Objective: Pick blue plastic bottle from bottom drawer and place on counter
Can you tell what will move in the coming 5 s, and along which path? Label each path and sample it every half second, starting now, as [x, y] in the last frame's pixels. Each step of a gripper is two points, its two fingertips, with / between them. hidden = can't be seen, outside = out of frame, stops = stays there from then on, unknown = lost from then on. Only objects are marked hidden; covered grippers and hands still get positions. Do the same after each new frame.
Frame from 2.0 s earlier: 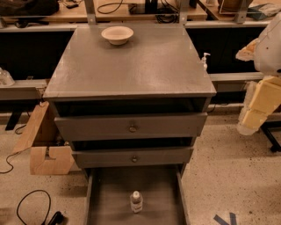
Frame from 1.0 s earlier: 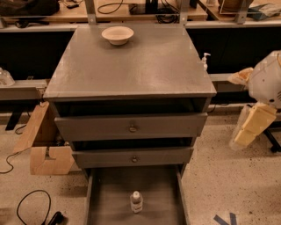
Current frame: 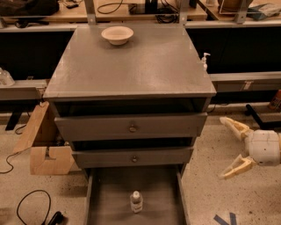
robot gripper: [221, 119]/[220, 177] [216, 123]/[214, 180] [198, 143]/[194, 196] [180, 163]/[175, 210] [171, 167]/[165, 212] [161, 168]/[155, 210] [148, 171]/[142, 210] [139, 178]/[135, 214] [133, 185]/[131, 214] [128, 192]/[127, 215] [130, 195]/[130, 213]

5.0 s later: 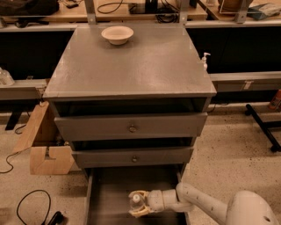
clear plastic bottle with white cap: [137, 203] [159, 195] [180, 178] [201, 156] [208, 148] [214, 128] [222, 91] [219, 60] [210, 41] [200, 47] [196, 49]
robot gripper: [130, 195]/[130, 213] [152, 183]/[156, 202] [173, 164]/[177, 184] [193, 141]/[195, 162] [200, 132]/[202, 154] [205, 113]/[206, 131] [214, 81]/[215, 89] [209, 53]/[210, 55] [200, 34]/[200, 34] [192, 39]/[190, 41] [189, 41]/[186, 44]

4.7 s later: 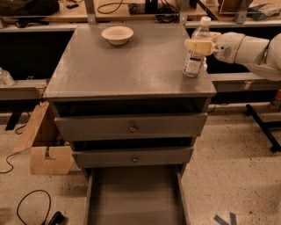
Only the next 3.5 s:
robot gripper: [189, 41]/[187, 44] [189, 41]/[186, 44] [188, 41]/[185, 44] [190, 39]/[183, 46] [195, 33]/[178, 53] [223, 27]/[194, 52] [264, 17]/[224, 54] [279, 10]/[245, 54]

